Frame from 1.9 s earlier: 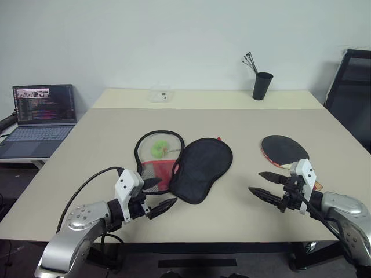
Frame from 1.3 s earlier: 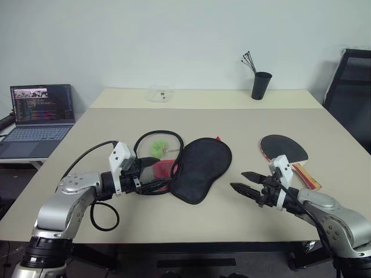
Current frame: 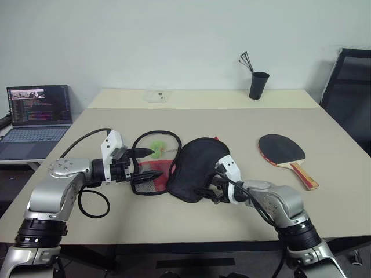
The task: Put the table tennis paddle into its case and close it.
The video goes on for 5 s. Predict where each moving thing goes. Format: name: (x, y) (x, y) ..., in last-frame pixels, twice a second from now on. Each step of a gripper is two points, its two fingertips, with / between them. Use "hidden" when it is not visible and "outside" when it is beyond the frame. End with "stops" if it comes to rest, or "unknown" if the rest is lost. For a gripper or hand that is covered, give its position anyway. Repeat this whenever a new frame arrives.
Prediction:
table tennis paddle: (286, 155) (286, 155) (286, 155) (286, 155) (286, 155) (286, 155) (283, 154) (282, 153) (280, 152) (278, 140) (246, 136)
red and black paddle case: (179, 166) (180, 165) (184, 162) (201, 161) (205, 163) stops
green plush zipper charm: (158, 149) (158, 149) (158, 149) (173, 148) (178, 148) stops
left gripper: (155, 152)/(163, 173) (153, 152)/(162, 173) (161, 153)/(168, 175) (170, 151)/(176, 174) (175, 152)/(180, 174) (176, 152)/(182, 175) (182, 152)/(187, 176) (187, 152)/(190, 176) (186, 151)/(190, 175) (174, 153)/(179, 176) (166, 155)/(173, 177)
right gripper: (206, 178)/(194, 190) (207, 176)/(201, 182) (220, 170)/(217, 173) (239, 168)/(238, 170) (242, 170)/(241, 172) (259, 166)/(247, 169) (300, 160)/(281, 164) (304, 163)/(286, 167) (295, 164)/(285, 167) (288, 154)/(283, 156) (256, 151)/(252, 153)

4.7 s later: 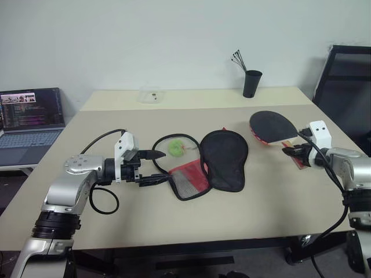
table tennis paddle: (277, 133) (241, 139) (229, 147) (227, 151) stops
left gripper: (166, 155)/(173, 177) (168, 154)/(174, 176) (170, 153)/(177, 175) (171, 151)/(178, 173) (171, 149)/(179, 171) (172, 150)/(180, 171) (173, 151)/(181, 172) (170, 155)/(175, 171) (163, 161)/(166, 169) (155, 170)/(156, 171) (162, 169)/(162, 170)
right gripper: (286, 148)/(282, 149) (251, 154)/(247, 156) (236, 161)/(233, 164) (236, 164)/(228, 167) (238, 162)/(225, 166) (251, 171)/(237, 178) (249, 180)/(236, 189) (245, 176)/(232, 187) (247, 167)/(235, 180) (249, 160)/(238, 173) (243, 158)/(234, 175)

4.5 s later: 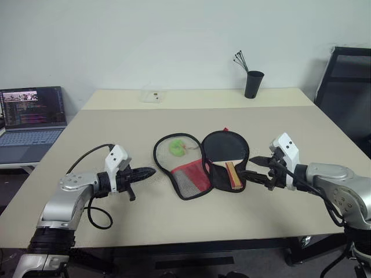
table tennis paddle: (226, 153) (227, 154) (228, 154) (227, 154) (226, 154) (227, 153) (226, 153) (215, 156) (200, 162) (194, 174) (198, 185)
red and black paddle case: (203, 164) (204, 164) (205, 163) (214, 161) (224, 160) (227, 160) (225, 159) (214, 163) (200, 169) (194, 183) (198, 196)
green plush zipper charm: (177, 148) (179, 148) (180, 148) hidden hidden (179, 147) (177, 148) (171, 149) (163, 151) (163, 154) (164, 157)
left gripper: (155, 170)/(156, 171) (162, 169)/(162, 170) (168, 167)/(169, 169) (186, 157)/(186, 158) (204, 145)/(205, 147) (191, 142)/(192, 144) (186, 138)/(187, 139) (180, 152)/(180, 153) (169, 176)/(169, 177) (163, 188)/(163, 189) (164, 187)/(164, 189)
right gripper: (249, 160)/(238, 173) (243, 158)/(234, 175) (238, 155)/(231, 176) (252, 154)/(242, 172) (269, 152)/(255, 167) (260, 158)/(243, 164) (249, 162)/(234, 166) (234, 166)/(224, 169) (215, 172)/(210, 176) (207, 187)/(205, 189) (211, 201)/(208, 204)

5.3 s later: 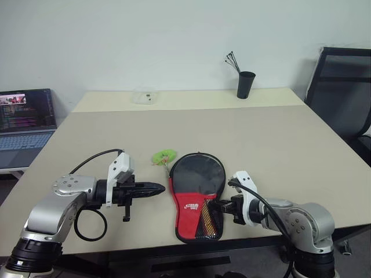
green plush zipper charm: (164, 157) (164, 157) (164, 157) (164, 157) (166, 156) (168, 156) (170, 155) (186, 143) (216, 139) (243, 150) (240, 162)
left gripper: (165, 188)/(165, 189) (164, 180)/(164, 182) (156, 166)/(159, 171) (153, 150)/(167, 157) (157, 148)/(170, 153) (164, 151)/(172, 154) (171, 154)/(173, 156) (187, 142)/(188, 143) (215, 138)/(216, 140) (243, 149)/(244, 151) (232, 143)/(240, 152)
right gripper: (211, 201)/(208, 204) (225, 187)/(211, 199) (205, 177)/(191, 194) (192, 175)/(180, 194) (191, 175)/(179, 194) (192, 176)/(180, 193) (193, 177)/(181, 191) (195, 177)/(183, 191) stops

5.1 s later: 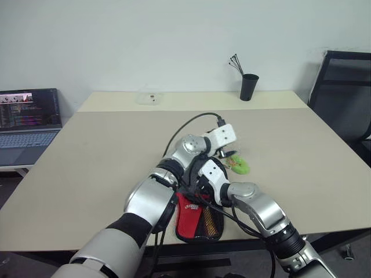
green plush zipper charm: (238, 164) (238, 164) (238, 164) (238, 164) (238, 164) (240, 168) (244, 187) (244, 216) (241, 259) (231, 261) (217, 255)
left gripper: (228, 141)/(238, 152) (214, 149)/(221, 157) (210, 168)/(213, 172) (210, 176)/(211, 179) (213, 181)/(213, 183) (216, 186)/(217, 188) (222, 188)/(222, 190) (224, 189)/(225, 191) (225, 190)/(226, 192) (224, 189)/(225, 191) (217, 183)/(218, 184)
right gripper: (195, 179)/(183, 193) (214, 173)/(202, 186) (238, 165)/(226, 178) (242, 163)/(231, 176) (239, 162)/(230, 171) (239, 170)/(236, 173) (243, 190)/(241, 193) (246, 222)/(244, 226) (246, 261)/(244, 265) (241, 241)/(237, 260) (246, 170)/(238, 185)

